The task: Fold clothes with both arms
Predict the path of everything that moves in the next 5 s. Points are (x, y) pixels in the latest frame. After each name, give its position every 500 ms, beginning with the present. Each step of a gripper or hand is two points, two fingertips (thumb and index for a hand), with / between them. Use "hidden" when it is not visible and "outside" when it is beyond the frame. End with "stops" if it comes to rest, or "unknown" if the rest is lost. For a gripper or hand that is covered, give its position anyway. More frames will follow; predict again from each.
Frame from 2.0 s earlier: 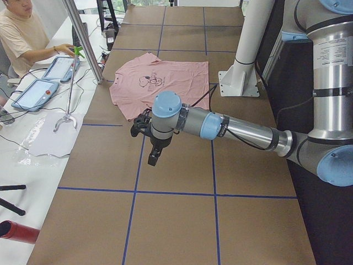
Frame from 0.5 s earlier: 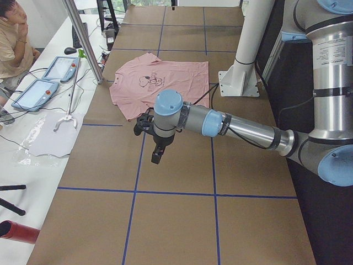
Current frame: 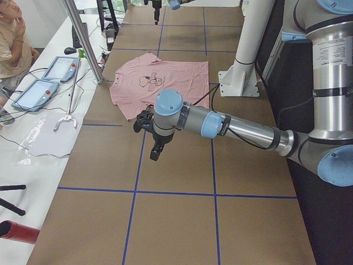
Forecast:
robot's right gripper: (156, 27)/(158, 24) (150, 44)/(154, 41) (150, 51)/(154, 48) (149, 53)/(152, 50) (149, 54)/(152, 51) (148, 54)/(151, 52) (149, 55)/(151, 52) (150, 54)/(150, 54) (145, 55)/(145, 55) (141, 63)/(141, 63) (139, 67)/(140, 66)

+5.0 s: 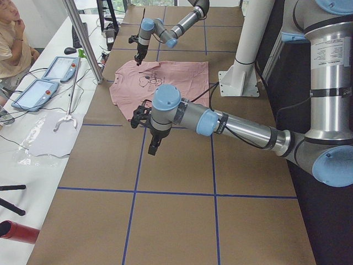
robot's left gripper: (153, 152)/(160, 135) (134, 129)/(139, 114) (128, 123)/(132, 111) (130, 124)/(133, 114) (131, 123)/(133, 117) (129, 122)/(131, 118) (128, 118)/(128, 118) (131, 97)/(131, 97) (131, 90)/(131, 90) (135, 88)/(135, 84) (156, 84)/(157, 73)
robot's right gripper: (139, 67)/(140, 66) (139, 63)/(144, 60) (146, 55)/(151, 52) (147, 55)/(153, 52) (148, 55)/(153, 52) (148, 55)/(153, 52) (148, 56)/(153, 53) (148, 56)/(153, 53) (148, 56)/(153, 53) (149, 56)/(154, 53) (166, 59)/(171, 57)

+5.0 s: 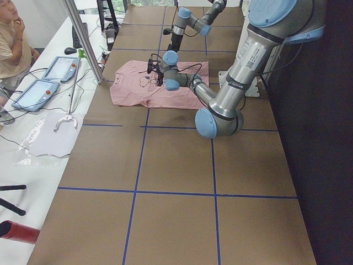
hand on the left: (14, 22)/(17, 18) (14, 23)/(17, 19) (14, 23)/(17, 19) (14, 23)/(17, 19) (14, 23)/(16, 19) (13, 23)/(16, 19) (13, 23)/(16, 19) (14, 22)/(16, 18) (17, 28)/(19, 24) (23, 42)/(25, 40) (29, 57)/(32, 56)
robot's left gripper: (157, 84)/(159, 73) (167, 87)/(168, 76) (167, 88)/(168, 77) (166, 88)/(168, 77) (166, 88)/(167, 77) (165, 89)/(166, 78) (181, 95)/(180, 84) (199, 103)/(195, 94) (203, 108)/(200, 99) (204, 109)/(201, 101) (206, 111)/(202, 102)
robot's right gripper: (168, 60)/(174, 58) (194, 64)/(199, 60) (202, 64)/(207, 61) (205, 65)/(210, 61) (207, 65)/(210, 62) (208, 64)/(209, 63) (208, 62)/(208, 62) stops

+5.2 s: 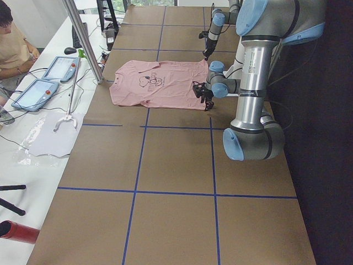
pink printed T-shirt: (160, 84) (160, 84) (160, 84) (160, 84) (161, 84) (161, 84) (160, 83) (155, 83) (149, 83) stops
hand on the left: (31, 62)/(34, 62) (31, 62)/(34, 62) (30, 63)/(33, 63) (28, 66)/(31, 67) (27, 68)/(30, 68) (27, 67)/(31, 67) stops
hand on the right: (34, 55)/(36, 59) (33, 56)/(35, 60) (31, 57)/(34, 62) stops
robot's left gripper: (206, 111)/(202, 103) (208, 111)/(205, 105) (209, 111)/(207, 107) (209, 109)/(209, 109) (212, 104)/(212, 104) (217, 93)/(217, 93) (199, 87)/(199, 87) (162, 94)/(162, 94) (142, 95)/(142, 95) (132, 97)/(132, 97) (129, 102)/(129, 102)
robot's right gripper: (206, 61)/(206, 61) (206, 61)/(206, 61) (206, 61)/(206, 61) (206, 61)/(206, 61) (208, 58)/(208, 58) (211, 50)/(211, 50) (194, 52)/(194, 52) (166, 52)/(166, 52) (149, 50)/(149, 50) (143, 53)/(143, 53) (139, 56)/(139, 56)

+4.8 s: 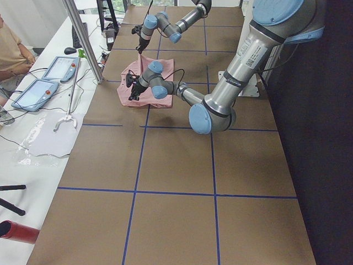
pink printed T-shirt: (147, 83) (147, 83) (146, 83) (146, 83) (146, 83) (146, 83) (146, 83) (146, 83) (151, 81) (163, 76) (175, 71)
robot's left gripper: (129, 101)/(129, 101) (128, 102)/(128, 102) (128, 102)/(128, 101) (128, 103)/(127, 100) (128, 101)/(128, 96) (128, 103)/(128, 98) (129, 106)/(129, 102) (129, 107)/(129, 102) (129, 109)/(129, 104) (130, 108)/(129, 104) (135, 99)/(135, 94)
robot's right gripper: (140, 55)/(140, 55) (138, 56)/(138, 56) (139, 58)/(139, 57) (138, 60)/(142, 57) (148, 57)/(155, 53) (163, 58)/(170, 55) (168, 61)/(173, 59) (169, 62)/(174, 60) (172, 62)/(172, 62) (183, 58)/(183, 58) (214, 54)/(214, 54)

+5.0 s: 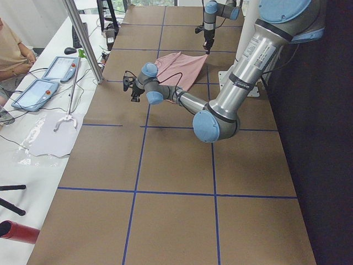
pink printed T-shirt: (176, 71) (180, 71) (185, 72) (188, 72) (188, 72) (188, 72) (187, 73) (184, 75) (181, 77) (173, 81) (161, 87)
hand on the left: (28, 65)/(33, 65) (28, 64)/(33, 64) (28, 63)/(33, 63) (28, 63)/(33, 63) (28, 63)/(33, 63) (28, 63)/(33, 63) (28, 63)/(33, 63) (28, 63)/(33, 63) (28, 63)/(33, 63) (20, 55)/(24, 53) (6, 39)/(8, 35)
robot's left gripper: (136, 98)/(136, 93) (149, 88)/(149, 80) (174, 90)/(171, 79) (185, 96)/(182, 87) (187, 98)/(184, 91) (187, 100)/(185, 93) (187, 100)/(186, 95) (187, 99)/(187, 98) (175, 97)/(175, 97) (145, 94)/(145, 93) (124, 99)/(124, 99)
robot's right gripper: (216, 53)/(216, 53) (219, 52)/(223, 49) (193, 46)/(201, 43) (186, 45)/(193, 42) (185, 46)/(193, 43) (185, 46)/(193, 43) (185, 46)/(193, 43) (185, 46)/(193, 43) (185, 46)/(193, 43) stops

